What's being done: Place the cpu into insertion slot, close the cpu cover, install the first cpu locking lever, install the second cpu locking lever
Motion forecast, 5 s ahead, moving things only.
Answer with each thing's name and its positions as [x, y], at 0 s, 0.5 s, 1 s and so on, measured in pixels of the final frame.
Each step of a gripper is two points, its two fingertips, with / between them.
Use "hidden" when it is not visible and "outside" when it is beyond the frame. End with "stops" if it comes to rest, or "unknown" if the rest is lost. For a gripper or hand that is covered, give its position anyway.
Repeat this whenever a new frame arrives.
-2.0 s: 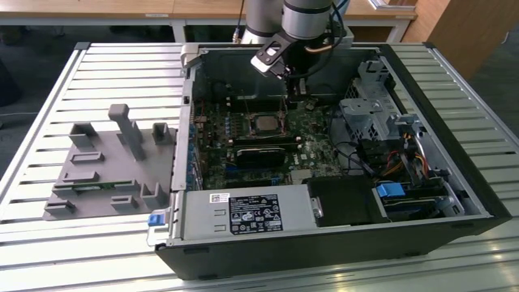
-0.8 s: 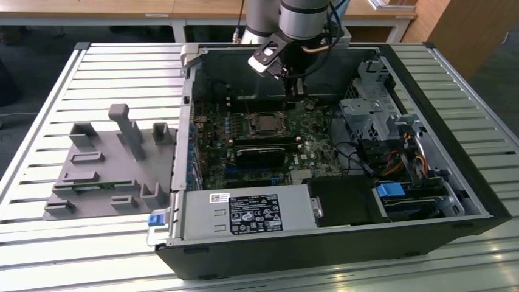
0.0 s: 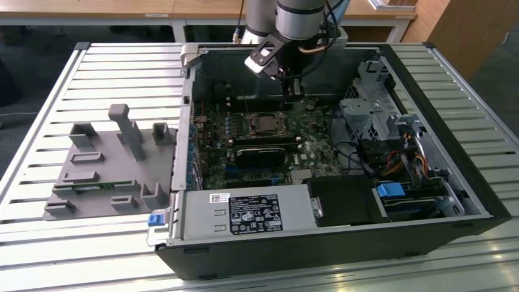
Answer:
metal CPU locking lever: [281, 108] [279, 108] [278, 108] [276, 109] [273, 110] [271, 112] [269, 113] stops
gripper: [289, 119]/[289, 119] [287, 121]/[287, 121] [285, 124]/[285, 124] [277, 127]/[277, 126] [271, 128]/[271, 127] [266, 129]/[266, 129] [263, 131]/[263, 131] stops

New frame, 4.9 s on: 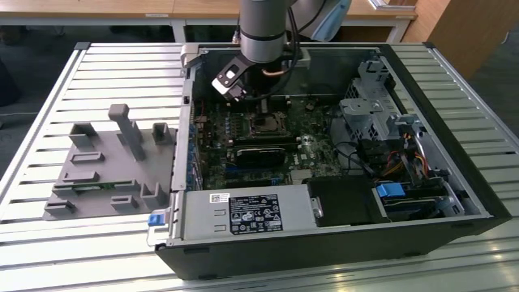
gripper: [263, 135]/[263, 134] [266, 134]/[266, 134] [268, 133]/[268, 133] [268, 129]/[268, 129] stops

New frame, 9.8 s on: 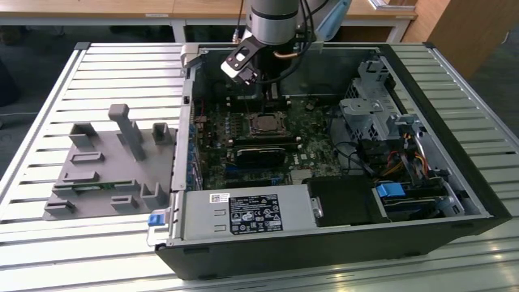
gripper: [271, 123]/[271, 123] [271, 122]/[271, 122] [271, 121]/[271, 121] [271, 120]/[271, 120] [271, 119]/[271, 118] [271, 117]/[271, 116] [271, 114]/[271, 113] [272, 110]/[272, 110] [272, 106]/[272, 106] stops

